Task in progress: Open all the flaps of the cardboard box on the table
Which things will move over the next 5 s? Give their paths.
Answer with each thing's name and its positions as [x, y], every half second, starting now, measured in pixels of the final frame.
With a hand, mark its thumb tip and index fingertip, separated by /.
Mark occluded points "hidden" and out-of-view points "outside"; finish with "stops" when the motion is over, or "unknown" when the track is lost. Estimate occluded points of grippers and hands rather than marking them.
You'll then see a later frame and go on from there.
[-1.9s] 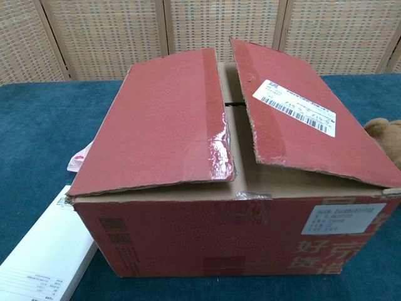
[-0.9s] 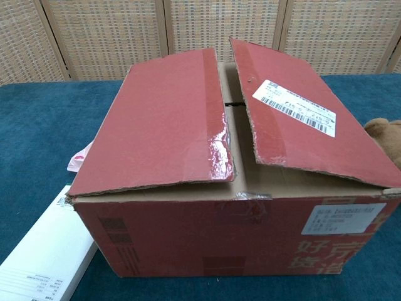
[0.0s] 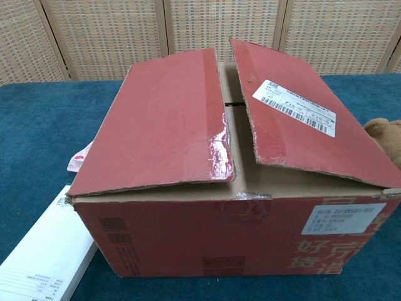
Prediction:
right robot hand: outside [315, 0]/[239, 27] [288, 24]/[224, 66] [280, 45]/[222, 83] [281, 55]/[227, 91] [294, 38]/[238, 75] [336, 6]/[277, 29] outside outside outside outside

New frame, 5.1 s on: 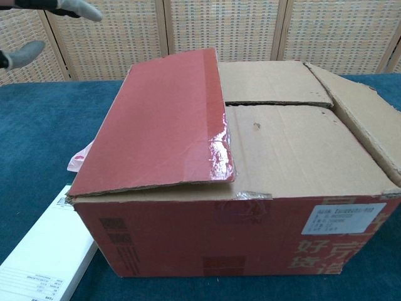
red cardboard box: [229, 166] [229, 166] [229, 166] [229, 166] [228, 166] [225, 165] [221, 164] [197, 169] [190, 171] stops
flat white box: [51, 251] [51, 251] [51, 251] [51, 251] [51, 251] [51, 251] [51, 250] [45, 248] stops
left robot hand: [42, 43]/[100, 18] [134, 35]/[196, 31] [198, 48]/[257, 58] [215, 63]/[258, 87] [205, 56]/[233, 97] [176, 32]/[208, 69] [133, 0]/[172, 24] [44, 0]/[85, 2] [0, 0]/[13, 0] outside outside

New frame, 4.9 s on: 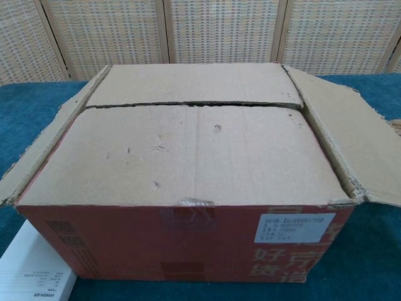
left robot hand: outside [58, 79]/[112, 1] [102, 101]/[150, 28] [117, 113]/[163, 42] [119, 106]/[161, 30] [113, 61]/[150, 0] [120, 13]/[154, 0] [121, 12]/[152, 0] [118, 18]/[150, 0] [135, 23]/[161, 0] [143, 27]/[157, 26]

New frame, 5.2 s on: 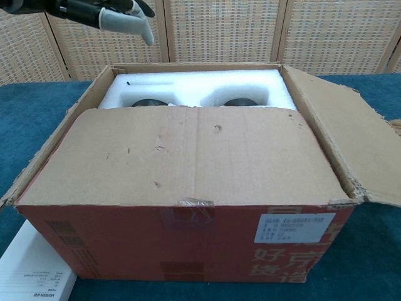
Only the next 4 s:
left robot hand: [143, 28]/[151, 44] [141, 77]/[149, 90] [142, 98]/[150, 110] [147, 68]/[157, 83] [144, 39]/[167, 43] [126, 18]/[153, 22] [78, 24]/[112, 33] [64, 30]/[98, 49] [81, 23]/[111, 58]

